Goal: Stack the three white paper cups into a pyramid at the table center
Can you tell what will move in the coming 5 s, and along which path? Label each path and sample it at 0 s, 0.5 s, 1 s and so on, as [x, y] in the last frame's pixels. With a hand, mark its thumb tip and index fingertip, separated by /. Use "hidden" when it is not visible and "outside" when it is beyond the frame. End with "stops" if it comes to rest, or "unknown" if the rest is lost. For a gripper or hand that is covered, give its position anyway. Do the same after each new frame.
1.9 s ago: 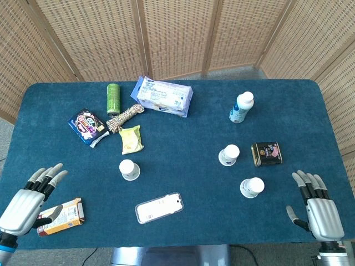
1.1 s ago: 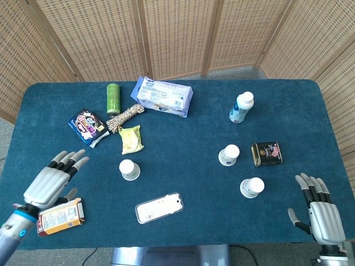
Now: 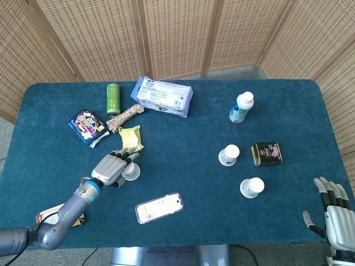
white paper cup: [130, 170] [133, 170] [141, 165] [167, 166] [178, 168] [181, 168] stops
left robot hand: [124, 179]/[138, 154] [130, 176]/[138, 159] [136, 171]/[146, 155] [161, 171]/[172, 154] [175, 174]/[186, 158] [175, 172]/[191, 150] [142, 173]/[158, 146] [100, 181]/[113, 150] [75, 188]/[86, 155] [75, 191]/[85, 158] [75, 192]/[85, 159]
right robot hand: [305, 212]/[316, 179] [304, 211]/[314, 179] [303, 211]/[313, 179] [305, 215]/[316, 182] [311, 218]/[324, 186] [310, 217]/[321, 184] [290, 212]/[294, 177] [266, 207]/[261, 174] [250, 202]/[239, 172] [248, 200]/[236, 172] [252, 198]/[241, 175]

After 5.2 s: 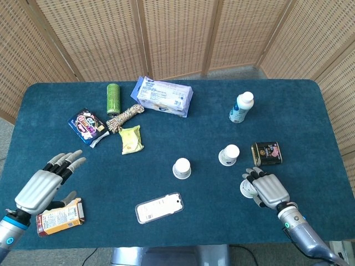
white paper cup: [252, 187] [252, 190] [241, 187] [222, 183] [208, 178] [202, 173] [198, 171] stops
left robot hand: [75, 192]/[85, 159] [77, 193]/[88, 160] [74, 192]/[84, 158] [71, 192]/[80, 159] [68, 192]/[78, 159] [65, 193]/[74, 159] [62, 193]/[70, 158] [59, 194]/[67, 160] [60, 193]/[69, 160] [62, 194]/[70, 160] [63, 194]/[72, 160]
right robot hand: [254, 197]/[243, 176] [254, 197]/[247, 181] [244, 195]/[236, 178] [225, 191]/[216, 173] [211, 186]/[200, 168] [204, 181]/[193, 164] [199, 178]/[189, 162] [198, 178]/[187, 162] [200, 179]/[185, 157] [204, 176]/[188, 152] [211, 169]/[197, 144]

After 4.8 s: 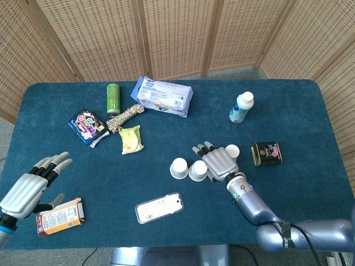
white paper cup: [229, 155] hidden [229, 155] [229, 155] [229, 155] [227, 155] [219, 155] [206, 158] [192, 163] [188, 162] hidden
right robot hand: [208, 173]/[193, 149] [216, 162]/[202, 138] [221, 160]/[207, 137] [225, 162]/[213, 140] [227, 162]/[217, 145] [224, 160]/[217, 147] [217, 160]/[209, 146] [206, 164]/[196, 150] [186, 170]/[180, 158] [183, 171]/[171, 158] [184, 171]/[174, 157]

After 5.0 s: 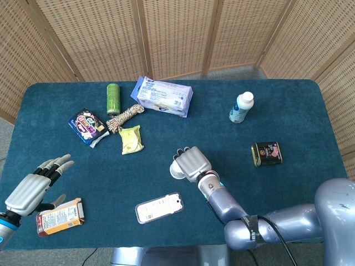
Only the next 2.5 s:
left robot hand: [65, 194]/[74, 162] [66, 194]/[74, 162] [64, 196]/[73, 162] [60, 196]/[68, 162] [50, 200]/[55, 165] [40, 215]/[39, 181]
right robot hand: [184, 171]/[174, 157] [187, 173]/[172, 153] [193, 170]/[180, 147] [213, 161]/[200, 136] [245, 156]/[235, 130] [283, 167]/[279, 141]

